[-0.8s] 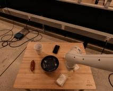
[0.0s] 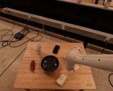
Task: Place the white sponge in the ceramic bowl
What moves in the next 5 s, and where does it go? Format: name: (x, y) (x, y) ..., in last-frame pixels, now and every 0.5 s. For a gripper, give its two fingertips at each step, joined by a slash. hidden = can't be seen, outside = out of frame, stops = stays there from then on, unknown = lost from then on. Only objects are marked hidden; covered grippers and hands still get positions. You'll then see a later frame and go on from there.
white sponge: (61, 80) (61, 80) (61, 80) (61, 80) (61, 80) (61, 80) (61, 80) (61, 80) (62, 79) (63, 78) (64, 71)
robot's right gripper: (68, 77)/(65, 65) (68, 77)/(65, 65) (68, 77)/(65, 65) (68, 77)/(65, 65) (66, 78)/(63, 66) (65, 81)/(59, 70) (65, 84)/(59, 73) (65, 84)/(58, 74) (64, 84)/(58, 76) (63, 80)/(61, 78) (64, 72)/(64, 72)

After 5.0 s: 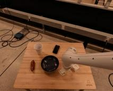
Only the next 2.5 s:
white sponge: (64, 71) (59, 65) (53, 62) (50, 62) (49, 62) (52, 66)
robot's right gripper: (64, 72)/(64, 72) (62, 65)/(62, 64) (54, 63)/(54, 62) (53, 64)/(50, 58) (53, 67)/(47, 56) (53, 67)/(48, 56)

